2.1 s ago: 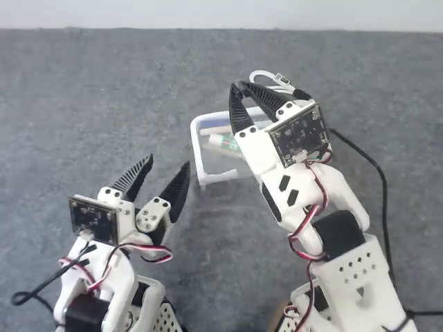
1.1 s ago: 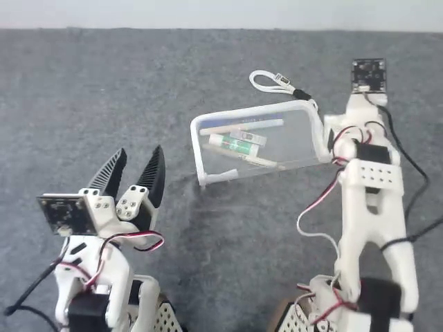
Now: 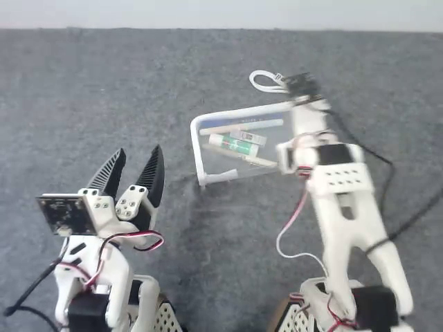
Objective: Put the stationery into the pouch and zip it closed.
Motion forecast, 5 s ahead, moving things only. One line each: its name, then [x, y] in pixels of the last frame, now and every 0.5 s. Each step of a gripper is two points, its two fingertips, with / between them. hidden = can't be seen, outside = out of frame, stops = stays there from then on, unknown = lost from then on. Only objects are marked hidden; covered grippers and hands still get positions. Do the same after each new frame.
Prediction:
translucent zipper pouch with stationery: [260, 141] [260, 141] [247, 141] [218, 144] [218, 144] [218, 144] [218, 144] [219, 136] [220, 126] [221, 116] [237, 102]
right gripper: [298, 149]/[311, 146] [350, 143]/[365, 141] [325, 154]/[339, 151] [280, 157]/[293, 153] [282, 127]/[297, 124] [291, 117]/[307, 115] [290, 119]/[300, 117] [285, 99]/[294, 98] [280, 74]/[287, 73] [274, 50]/[281, 48] [251, 23]/[258, 20]

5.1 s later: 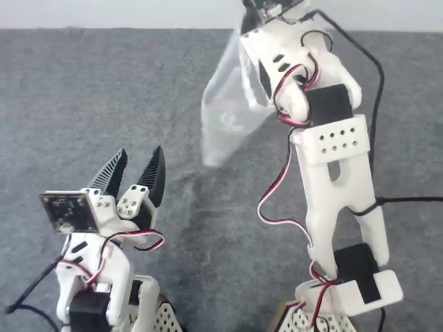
translucent zipper pouch with stationery: [240, 99] [248, 119] [239, 136] [214, 155] [205, 164] [197, 165] [190, 156] [187, 150] [188, 149] stops
left gripper: [124, 148]/[161, 145] [124, 148]/[161, 145] [128, 152]/[172, 154] [134, 160]/[192, 168] [143, 156]/[193, 164] [154, 156]/[177, 158] [155, 158]/[173, 156] [153, 156]/[170, 154] stops
right gripper: [246, 18]/[253, 15] [211, 49]/[218, 45] [194, 69]/[201, 64] [175, 93]/[183, 87] [166, 110]/[173, 104] [164, 114]/[172, 109] [179, 91]/[187, 86] [189, 63]/[197, 59] [204, 46]/[213, 43] [212, 44]/[221, 41] [221, 41]/[230, 40]

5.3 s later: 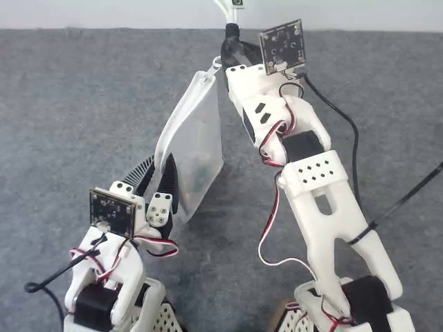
translucent zipper pouch with stationery: [190, 145] [190, 145] [181, 145] [197, 152] [218, 168] [243, 192] [244, 198] [248, 203] stops
left gripper: [155, 154]/[171, 153] [155, 154]/[171, 153] [141, 152]/[157, 149] [151, 157]/[184, 164] [163, 167]/[216, 184] [148, 172]/[204, 191] [114, 163]/[167, 164] [121, 165]/[169, 164] [126, 164]/[162, 162] [132, 160]/[136, 160] [143, 162]/[147, 162]
right gripper: [226, 40]/[235, 39] [227, 40]/[236, 39] [234, 49]/[244, 48] [262, 89]/[271, 87] [300, 107]/[309, 106] [301, 115]/[311, 113] [297, 135]/[305, 133] [285, 156]/[300, 152] [280, 169]/[295, 165] [290, 167]/[296, 166] [301, 170]/[307, 170]

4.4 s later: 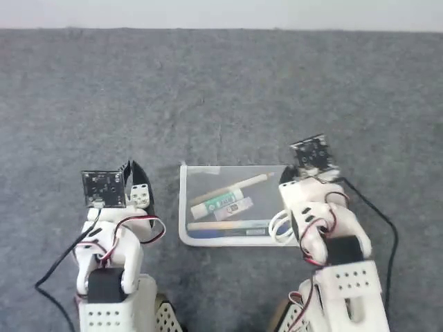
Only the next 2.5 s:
left gripper: [129, 160]/[133, 160] [143, 163]/[146, 163] [145, 159]/[149, 159] [143, 165]/[147, 166] [139, 175]/[143, 175] [136, 184]/[139, 184]
right gripper: [288, 167]/[293, 165] [298, 169]/[304, 169] [314, 176]/[319, 175] [318, 182]/[323, 182] [319, 189]/[324, 188] [320, 195]/[325, 194]

